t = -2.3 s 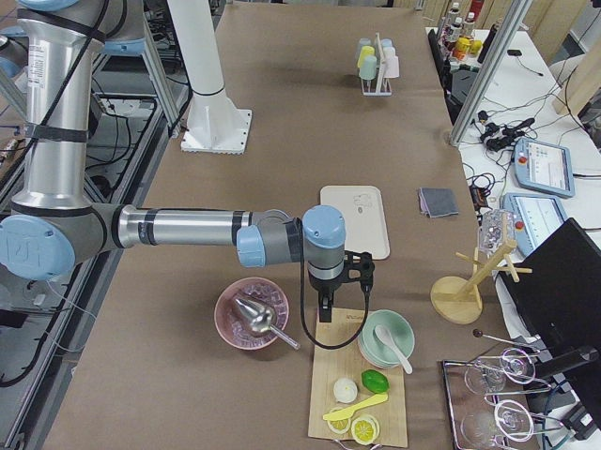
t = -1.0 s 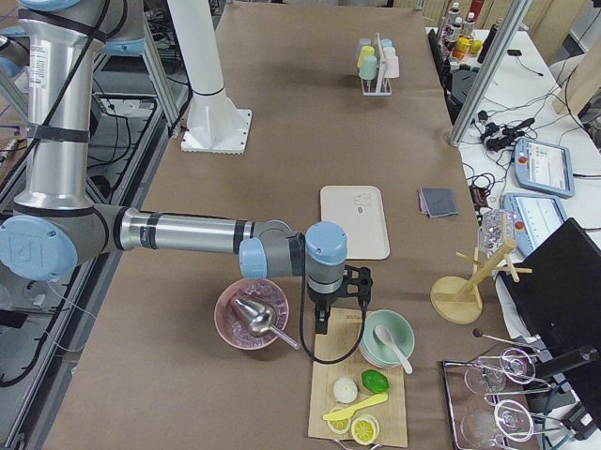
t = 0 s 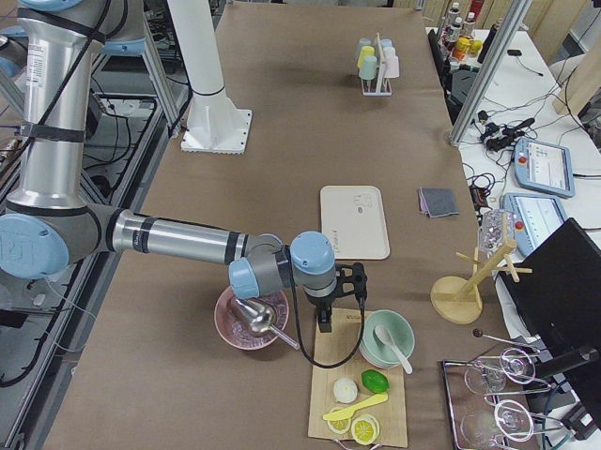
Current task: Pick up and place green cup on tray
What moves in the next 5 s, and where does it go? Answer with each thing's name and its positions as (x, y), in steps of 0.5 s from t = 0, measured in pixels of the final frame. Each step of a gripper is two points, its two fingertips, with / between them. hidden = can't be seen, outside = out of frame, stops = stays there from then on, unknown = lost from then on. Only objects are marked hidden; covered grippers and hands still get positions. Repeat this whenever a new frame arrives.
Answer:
robot's left gripper: outside outside outside outside outside outside/(352, 1) (346, 9)/(343, 18) (339, 24)/(333, 32) (335, 34)/(326, 41) (328, 51)/(316, 60) (335, 57)/(317, 67)
robot's right gripper: (326, 292)/(328, 324) (326, 287)/(331, 319) (330, 290)/(333, 322) (342, 265)/(340, 295) (354, 241)/(354, 268) (358, 245)/(360, 270) (357, 247)/(360, 272) (358, 248)/(361, 270) (360, 251)/(362, 267) stops

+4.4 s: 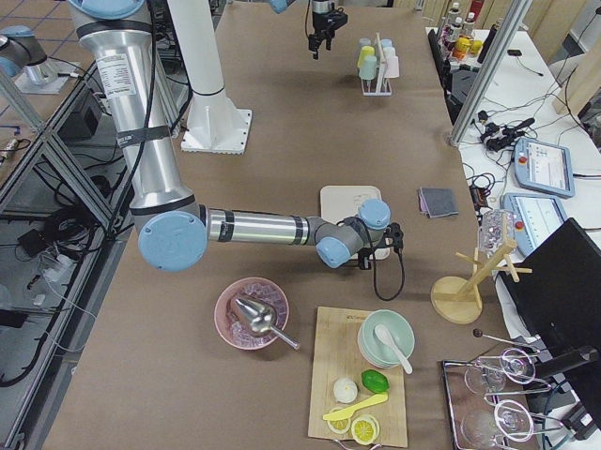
cream rectangular tray: (355, 222) (354, 222) (353, 221) (354, 217) (358, 197) (354, 156) (348, 140) (342, 130) (343, 132) (345, 134) (346, 137)
robot's left gripper: (329, 49)/(317, 57) (332, 56)/(315, 66) (345, 57)/(329, 64) (354, 60)/(340, 61) (358, 58)/(348, 53) (360, 63)/(351, 55) (362, 67)/(354, 58) (364, 71)/(355, 61) (367, 72)/(358, 62) (370, 70)/(362, 59) (373, 70)/(365, 59)
robot's right gripper: (360, 253)/(362, 265) (360, 254)/(361, 263) (360, 256)/(360, 261) (363, 252)/(363, 254) (368, 229)/(368, 230) (358, 185)/(358, 186) (341, 155)/(341, 156) (347, 151)/(348, 152) (351, 155)/(351, 156) (351, 158)/(351, 159) (350, 161)/(350, 162)

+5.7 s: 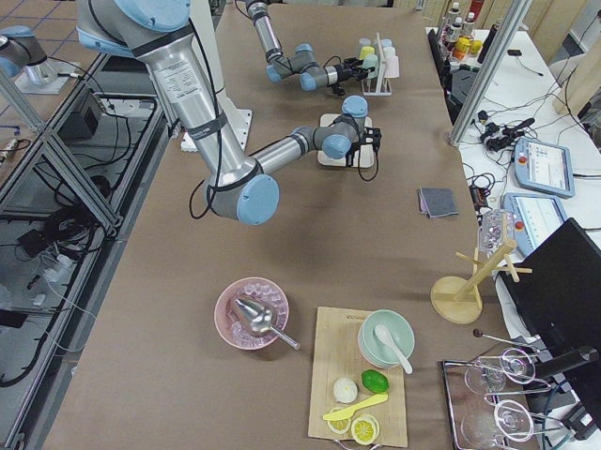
green cup: (369, 67) (372, 60) (374, 53) (373, 37) (370, 49) (365, 71) (361, 93) (355, 106) (347, 116) (343, 124) (346, 127)
robot's left gripper: (376, 66)/(370, 59) (380, 59)/(374, 52) (381, 54)/(374, 46) (379, 37)/(372, 30) (378, 29)/(373, 27) (375, 49)/(369, 57) (370, 87)/(360, 99) (358, 110)/(345, 120) (347, 121)/(333, 127) (349, 127)/(336, 132) (354, 129)/(341, 134)
robot's right gripper: (349, 163)/(349, 165) (357, 162)/(356, 175) (365, 174)/(370, 193) (357, 209)/(365, 231) (336, 266)/(342, 295) (297, 305)/(296, 338) (293, 305)/(288, 338) (297, 304)/(292, 337) stops

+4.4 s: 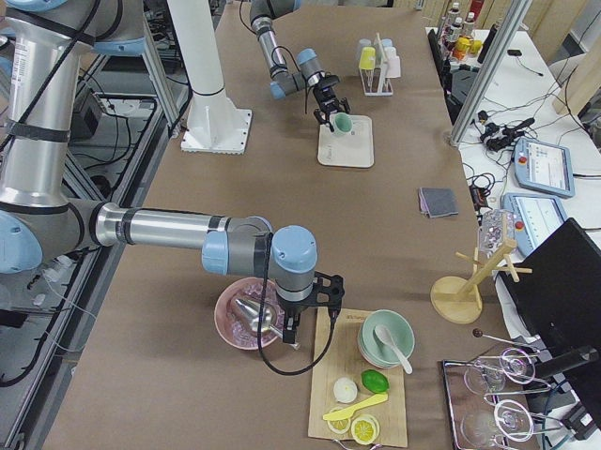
robot's left gripper: (348, 125)/(334, 131) (354, 128)/(341, 134) (353, 130)/(340, 135) (350, 130)/(338, 135) (351, 129)/(336, 135) (351, 126)/(333, 133) (352, 124)/(334, 130) (366, 110)/(348, 118) (403, 82)/(387, 95) (425, 50)/(412, 67) (424, 15)/(416, 30)

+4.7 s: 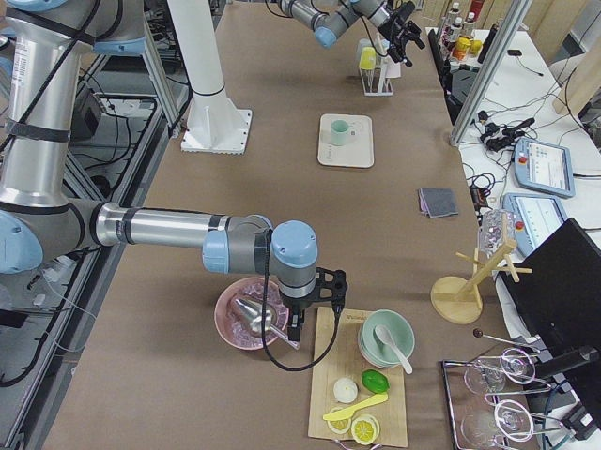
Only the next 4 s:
robot's left gripper: (426, 40)/(414, 57) (419, 8)/(412, 21) outside/(391, 5) outside/(358, 3) outside outside stops

